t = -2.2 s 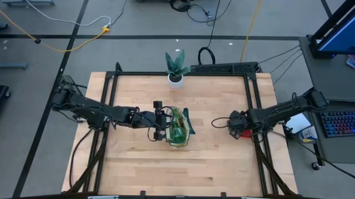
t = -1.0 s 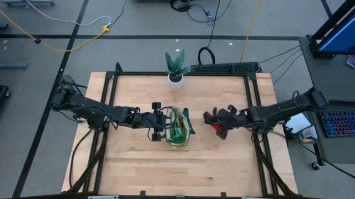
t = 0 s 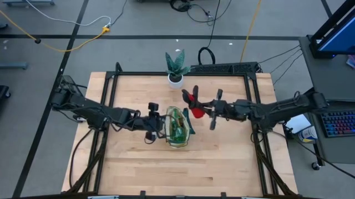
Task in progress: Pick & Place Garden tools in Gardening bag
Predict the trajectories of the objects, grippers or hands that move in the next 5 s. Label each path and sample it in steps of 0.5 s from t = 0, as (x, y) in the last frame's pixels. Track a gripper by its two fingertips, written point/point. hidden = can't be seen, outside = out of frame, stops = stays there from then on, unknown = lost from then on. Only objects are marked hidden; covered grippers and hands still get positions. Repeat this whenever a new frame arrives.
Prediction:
red and black gardening glove: (194, 103) (184, 101) (180, 103) (176, 104) (172, 107) (171, 111) (172, 115) (174, 117) stops
robot's left gripper: (165, 117)/(164, 122) (166, 118)/(165, 122) (170, 121)/(168, 125) (170, 123)/(170, 123) (171, 123)/(171, 123) (167, 122)/(167, 122) (165, 121)/(165, 121) (165, 118)/(165, 118) (165, 116)/(165, 116) stops
robot's right gripper: (198, 106)/(198, 105) (188, 103)/(188, 103) (182, 103)/(182, 102) (181, 105)/(181, 104) (175, 108)/(175, 108) (172, 112)/(173, 111) (175, 119)/(175, 118) (180, 123)/(180, 122) (176, 122)/(176, 119) (177, 122)/(177, 114) (178, 120)/(178, 117)

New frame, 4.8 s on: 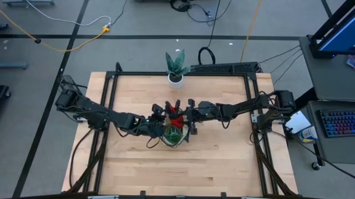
cream and green gardening bag: (175, 127) (176, 125) (178, 122) stops
robot's left gripper: (166, 116)/(166, 116) (167, 114)/(167, 114) (170, 112)/(170, 113) (170, 113)/(170, 113) (170, 113)/(170, 113) (170, 113)/(170, 113) (170, 112)/(170, 112) (170, 114)/(170, 114) (173, 115)/(173, 117) (179, 112)/(179, 114) (178, 116)/(178, 116)
robot's right gripper: (178, 122)/(178, 116) (179, 120)/(178, 119) (181, 116)/(181, 116) (179, 117)/(179, 116) (178, 116)/(178, 115) (177, 112)/(177, 111) (182, 116)/(181, 115) stops

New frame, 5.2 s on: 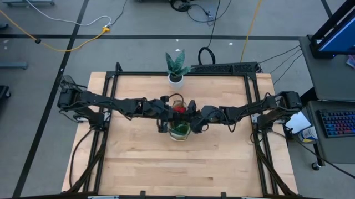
robot's left gripper: (175, 117)/(175, 117) (171, 120)/(171, 120) (170, 121)/(170, 121) (167, 120)/(167, 122) (166, 117)/(165, 123) (168, 113)/(168, 117) (171, 113)/(171, 113) (177, 122)/(176, 123) (179, 120)/(179, 121) (177, 113)/(177, 115) (171, 116)/(171, 116)
robot's right gripper: (181, 118)/(180, 115) (184, 111)/(184, 107) (183, 112)/(184, 108) (181, 117)/(182, 112) (181, 116)/(182, 112) (181, 116)/(182, 111) (180, 114)/(182, 110) (179, 117)/(179, 113) (182, 114)/(182, 110) (185, 114)/(185, 114) (185, 114)/(185, 114)

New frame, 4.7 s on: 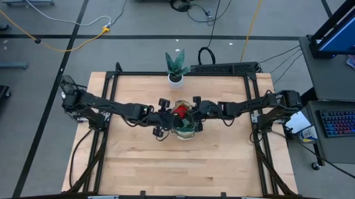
robot's left gripper: (172, 116)/(172, 116) (175, 119)/(175, 119) (179, 119)/(179, 119) (178, 119)/(178, 119) (177, 116)/(176, 118) (173, 112)/(172, 117) (159, 110)/(159, 116) (151, 115)/(152, 121) (143, 111)/(143, 117) stops
robot's right gripper: (185, 114)/(185, 114) (185, 114)/(185, 114) (184, 115)/(184, 115) (184, 116)/(184, 116) (184, 117)/(183, 114) (184, 116)/(184, 111) (190, 114)/(191, 109) (201, 119)/(202, 113) (212, 117)/(212, 112) (217, 116)/(218, 111) (219, 116)/(220, 110)

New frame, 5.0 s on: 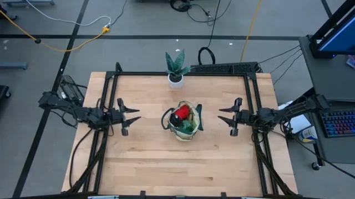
robot's right gripper: (219, 116)/(220, 110) (219, 117)/(220, 111) (222, 116)/(223, 110) (226, 115)/(226, 110) (225, 117)/(225, 112) (225, 117)/(225, 112) (223, 119)/(224, 114) (223, 122)/(223, 116) stops

